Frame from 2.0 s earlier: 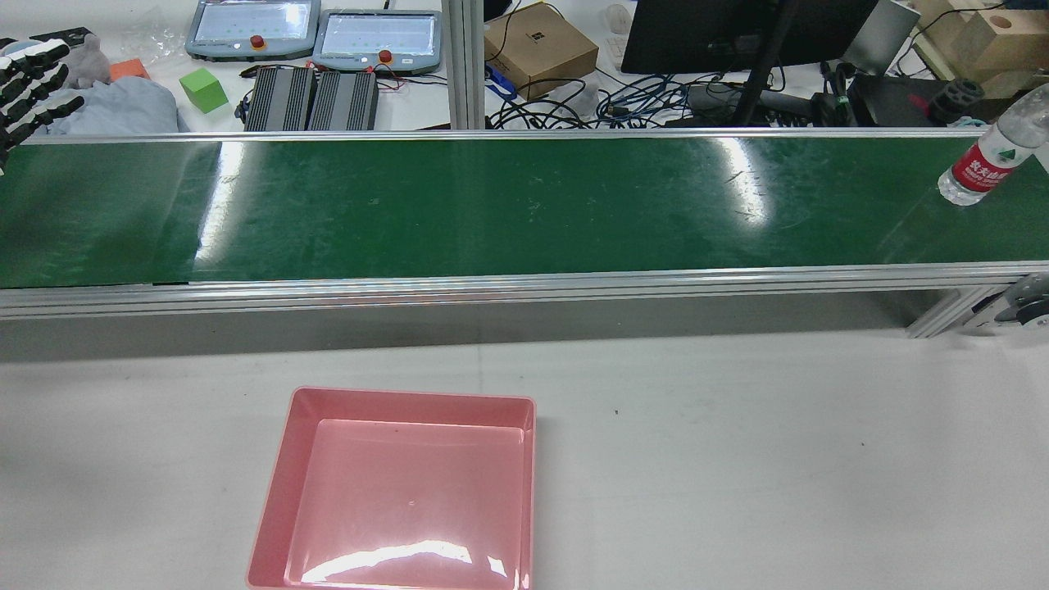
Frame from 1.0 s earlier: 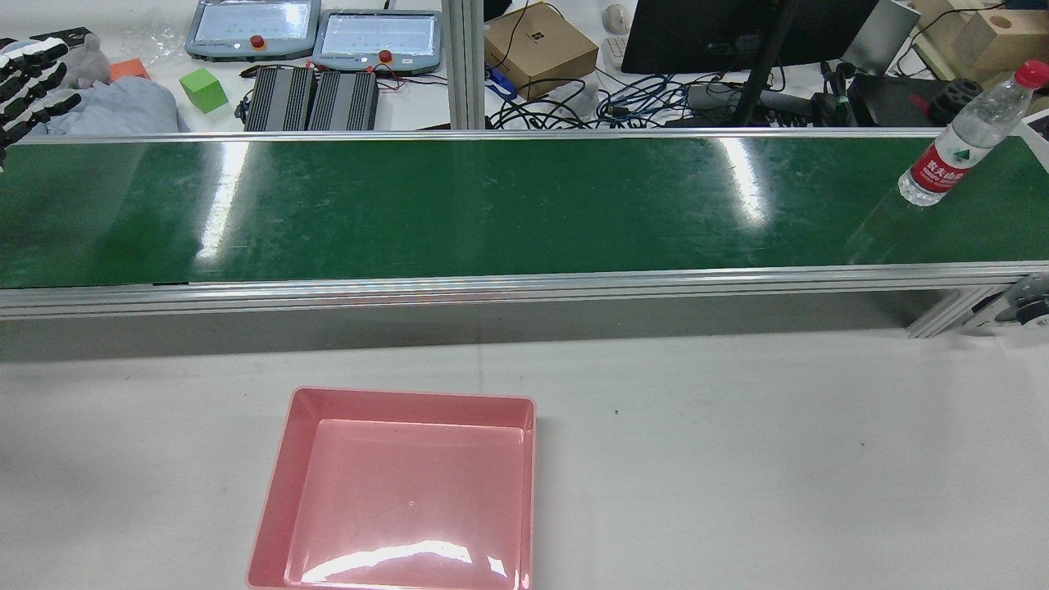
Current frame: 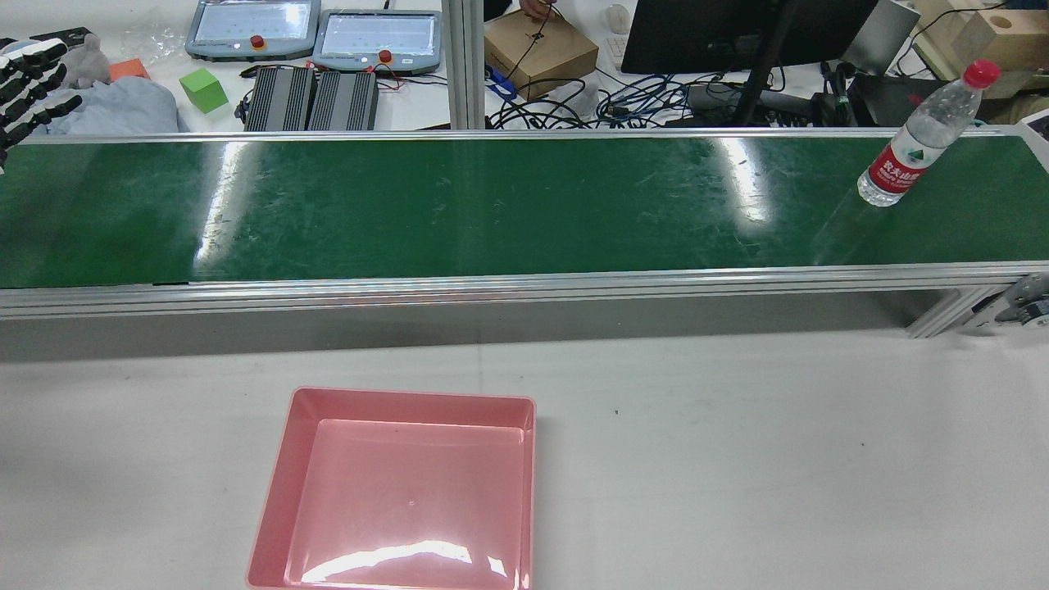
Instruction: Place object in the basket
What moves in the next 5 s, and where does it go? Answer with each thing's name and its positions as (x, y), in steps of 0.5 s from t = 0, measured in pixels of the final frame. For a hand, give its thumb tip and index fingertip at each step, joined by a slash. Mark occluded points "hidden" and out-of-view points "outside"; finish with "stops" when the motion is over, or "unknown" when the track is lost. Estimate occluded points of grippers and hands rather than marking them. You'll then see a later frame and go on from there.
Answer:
clear water bottle with red cap: (921, 139) (900, 139) (878, 139) (857, 139) (834, 139) (811, 139) (788, 139) (765, 139) (741, 139) (717, 139) (693, 139)

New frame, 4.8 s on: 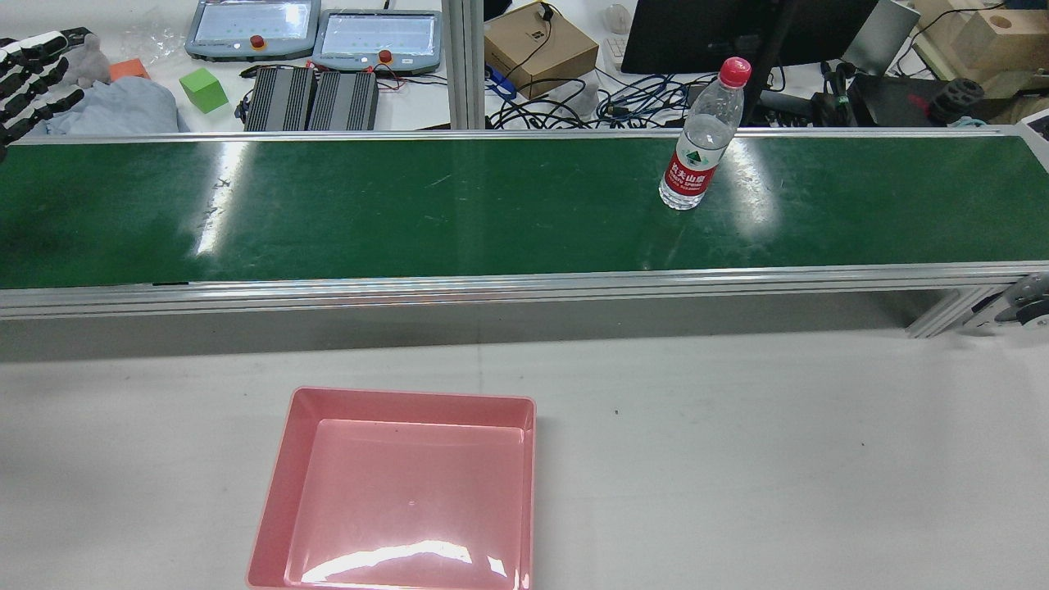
clear water bottle with red cap: (703, 139) (681, 139) (658, 139) (633, 139) (607, 139) (581, 139) (558, 139) (534, 139) (508, 139) (483, 139) (456, 139)
left robot hand: (0, 169)/(66, 41) (0, 170)/(67, 42) (0, 170)/(69, 43) (0, 171)/(71, 43) (0, 174)/(72, 46) (0, 177)/(71, 51) (3, 182)/(72, 56) (5, 169)/(77, 45) (30, 161)/(96, 40) (111, 163)/(159, 39) (180, 184)/(219, 59)

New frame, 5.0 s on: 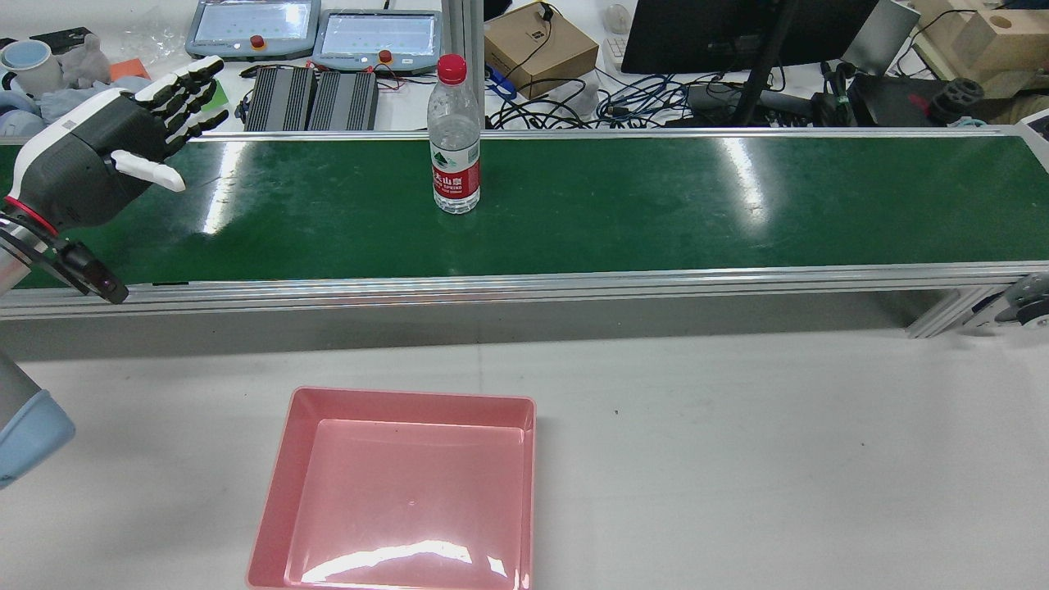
clear water bottle with red cap: (454, 139) (427, 139) (399, 139) (373, 139) (346, 139) (320, 139) (294, 139) (265, 139) (239, 136) (229, 120) (222, 153)
black cable with plug: (533, 51) (533, 51) (533, 51) (533, 51) (533, 51) (533, 51) (533, 51) (528, 47) (523, 43) (515, 38) (511, 35)
left robot hand: (184, 187)/(223, 62) (201, 181)/(234, 55) (215, 178)/(242, 51) (224, 181)/(250, 56) (235, 188)/(261, 65) (244, 193)/(270, 69) (265, 186)/(281, 78) (264, 165)/(278, 105) (261, 144)/(274, 124) (252, 125)/(270, 112) (239, 165)/(264, 147)

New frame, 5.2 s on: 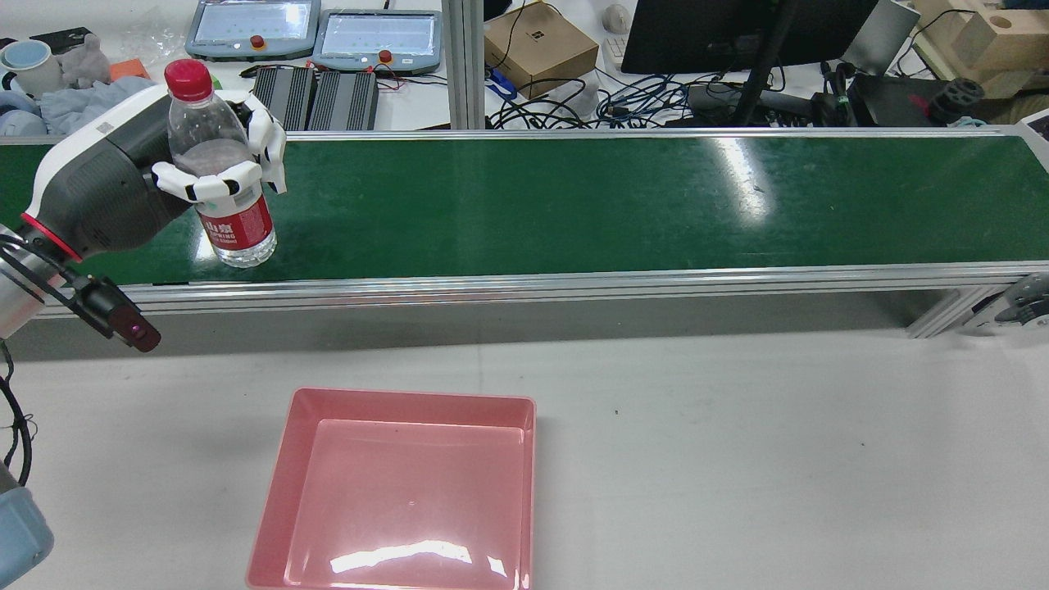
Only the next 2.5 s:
clear water bottle with red cap: (220, 170) (301, 307) (358, 404) (410, 453) (416, 444) (416, 444)
left robot hand: (234, 185)/(262, 166) (313, 338)/(342, 315) (363, 445)/(396, 423) (365, 491)/(443, 383) (298, 512)/(417, 358) (219, 526)/(378, 337)

